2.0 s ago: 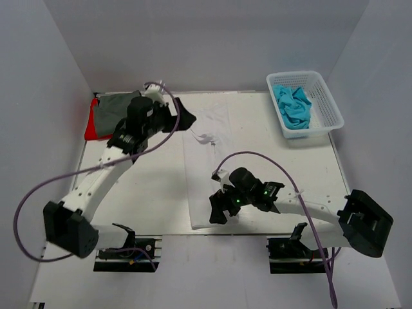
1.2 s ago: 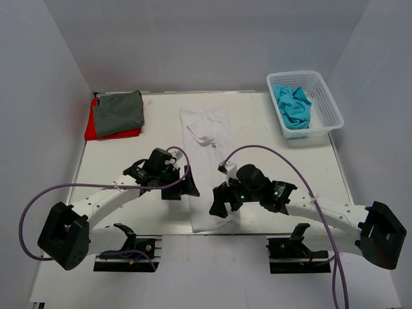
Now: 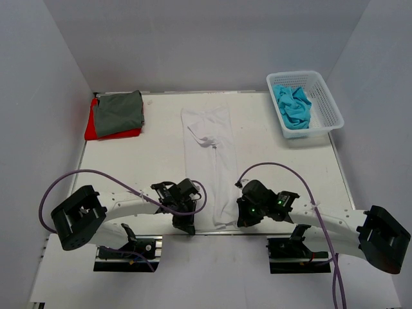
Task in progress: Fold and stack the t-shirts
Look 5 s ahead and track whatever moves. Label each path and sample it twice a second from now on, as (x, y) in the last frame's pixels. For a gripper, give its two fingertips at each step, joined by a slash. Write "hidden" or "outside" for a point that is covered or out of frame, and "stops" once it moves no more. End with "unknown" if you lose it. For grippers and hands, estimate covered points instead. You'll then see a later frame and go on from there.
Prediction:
white t-shirt: (210, 167) (209, 160) (209, 150) (209, 144) (209, 143) (209, 142) stops
robot's left gripper: (194, 233)/(194, 233) (201, 207)/(201, 207) (193, 166)/(193, 166) (190, 147)/(190, 147) (180, 142)/(196, 137) (171, 155)/(189, 149) (185, 134)/(196, 132) (194, 135)/(194, 135) (192, 136)/(192, 136) (186, 134)/(186, 134) (173, 136)/(190, 131)
robot's right gripper: (238, 225)/(238, 225) (232, 199)/(232, 199) (232, 163)/(232, 163) (232, 145)/(232, 145) (222, 134)/(232, 134) (223, 145)/(241, 144) (226, 139)/(238, 138) (226, 134)/(228, 134) (225, 135)/(225, 135) (223, 131)/(223, 131) (220, 129)/(227, 128)

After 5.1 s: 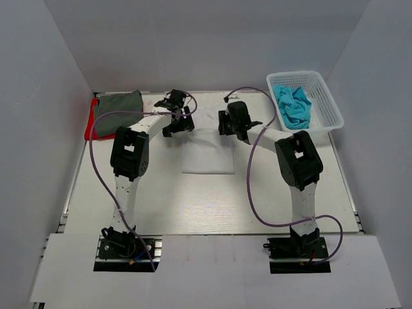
white t-shirt: (207, 140) (207, 140) (207, 140) (208, 142) (206, 154) (207, 149) (206, 143) (205, 138) (205, 138) (205, 138) (201, 137)
robot's left gripper: (172, 136)/(189, 131) (166, 157)/(185, 151) (180, 172)/(188, 170) (187, 171)/(187, 171) (187, 181)/(187, 181) (183, 150)/(183, 150) (179, 129)/(179, 129) (180, 119)/(180, 119) (170, 123)/(187, 117) (174, 139)/(190, 135) (185, 138)/(185, 138)
robot's right gripper: (219, 129)/(228, 127) (225, 140)/(242, 139) (227, 168)/(234, 168) (230, 171)/(230, 171) (234, 170)/(234, 170) (233, 145)/(233, 145) (232, 129)/(232, 129) (230, 118)/(230, 118) (221, 117)/(234, 120) (216, 134)/(229, 137) (221, 137)/(234, 139)

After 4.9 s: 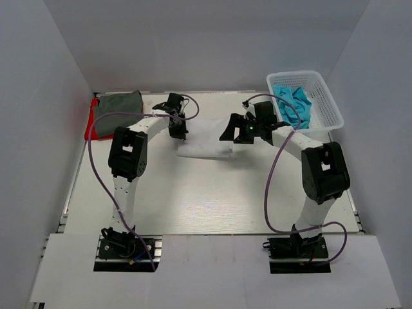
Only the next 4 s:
white t-shirt: (205, 138) (185, 132) (157, 119) (140, 110) (134, 106) (125, 104) (119, 108) stops
robot's left gripper: (185, 139)/(185, 139) (168, 130)/(168, 130) (147, 95)/(147, 95) (129, 89)/(129, 89) (118, 81)/(118, 81) (101, 85)/(101, 85) (85, 105)/(105, 104) (119, 108)/(140, 102) (146, 149)/(165, 144)
robot's right gripper: (220, 139)/(233, 141) (231, 140)/(246, 141) (235, 136)/(251, 136) (237, 134)/(254, 134) (237, 133)/(253, 132) (237, 134)/(253, 133) (238, 133)/(255, 132) (241, 147)/(258, 147) (246, 166)/(262, 167)

